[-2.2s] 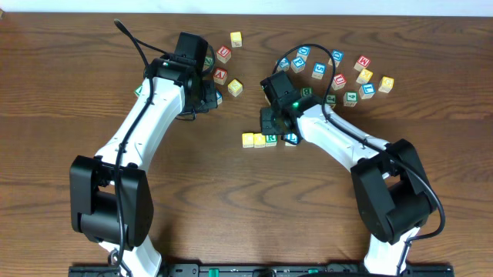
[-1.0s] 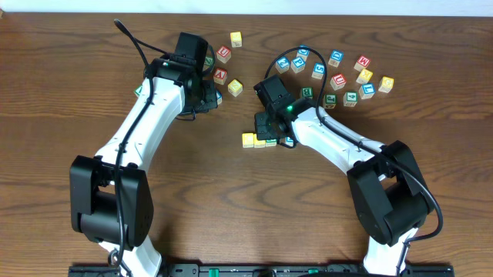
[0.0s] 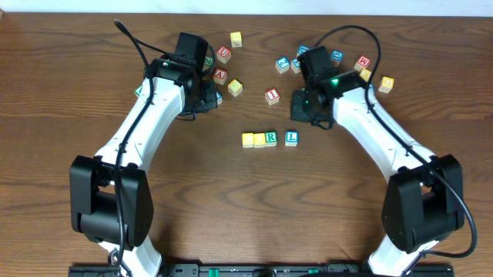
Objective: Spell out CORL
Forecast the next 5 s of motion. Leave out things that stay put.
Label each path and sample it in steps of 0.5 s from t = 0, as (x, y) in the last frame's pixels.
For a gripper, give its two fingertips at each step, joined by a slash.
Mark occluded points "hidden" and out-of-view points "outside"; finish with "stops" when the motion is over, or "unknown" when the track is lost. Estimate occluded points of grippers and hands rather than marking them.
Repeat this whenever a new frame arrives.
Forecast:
robot's right gripper: (304, 114)/(304, 114) (308, 121)/(308, 121) (307, 129)/(307, 129) (300, 136)/(300, 136) (292, 136)/(292, 136) (290, 133)/(290, 133) (291, 132)/(291, 132) (286, 116)/(286, 116) (280, 125)/(280, 125) stops

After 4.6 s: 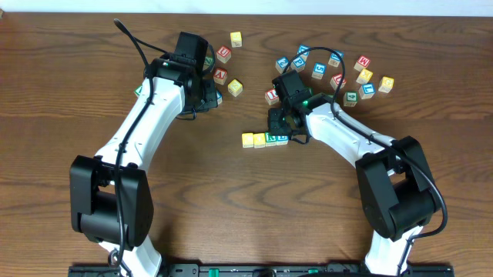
robot's right gripper: (278, 126)/(278, 126) (277, 123)/(277, 123) (290, 127)/(290, 127) (291, 135)/(291, 135) (289, 139)/(289, 139) (287, 141)/(287, 141) (286, 138)/(286, 138) (290, 134)/(290, 134) (287, 131)/(287, 131) stops

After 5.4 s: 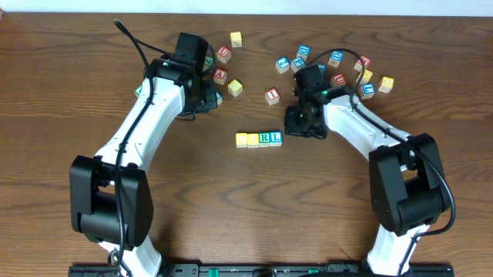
robot's left gripper: (201, 104)/(202, 104) (209, 96)/(210, 96) (231, 106)/(233, 106) (237, 109)/(238, 109) (242, 118)/(243, 118) (242, 121)/(243, 121) (239, 124)/(240, 124) (239, 125)/(240, 125) (241, 127)/(242, 127) stops

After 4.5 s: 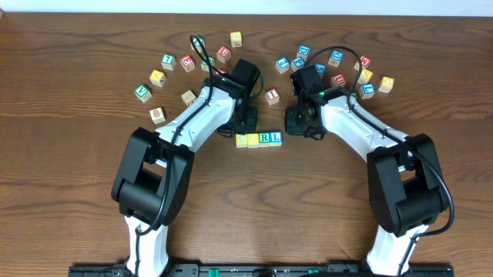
robot's left gripper: (241, 128)/(242, 128) (240, 130)/(241, 130) (240, 130)/(241, 130) (240, 130)/(241, 130) (240, 130)/(241, 130) (240, 130)/(241, 130) (240, 130)/(241, 130) (223, 107)/(224, 107) (152, 72)/(174, 68) (102, 76)/(144, 62) (102, 76)/(144, 62)
robot's right gripper: (294, 128)/(298, 128) (294, 128)/(298, 128) (294, 128)/(298, 128) (294, 128)/(298, 128) (294, 128)/(298, 128) (293, 128)/(299, 128) (294, 128)/(298, 128) (293, 117)/(302, 118) (297, 88)/(334, 89) (357, 75)/(402, 82) (370, 81)/(417, 90)

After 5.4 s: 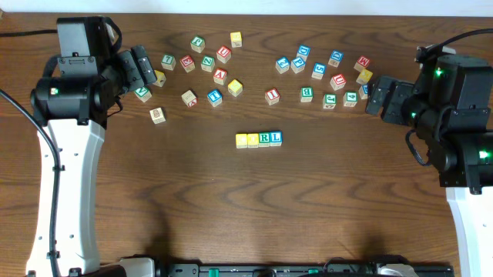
robot's left gripper: (102, 76)/(144, 62) (102, 76)/(144, 62) (102, 76)/(144, 62) (102, 76)/(144, 62) (102, 76)/(144, 62) (102, 76)/(144, 62) (102, 76)/(144, 62) (102, 76)/(144, 62) (102, 77)/(144, 63) (95, 80)/(139, 67) (105, 125)/(146, 116)
robot's right gripper: (370, 84)/(417, 92) (376, 59)/(424, 68) (384, 52)/(433, 60) (375, 123)/(419, 127) (368, 144)/(409, 147) (360, 154)/(399, 158) stops

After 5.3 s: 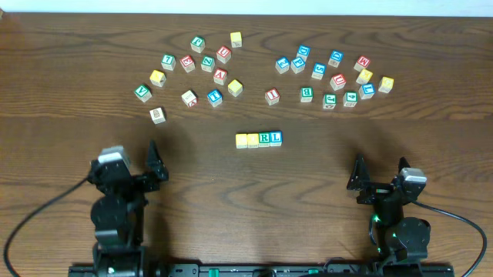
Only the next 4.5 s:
robot's left gripper: (111, 149)/(151, 141) (104, 166)/(143, 154) stops

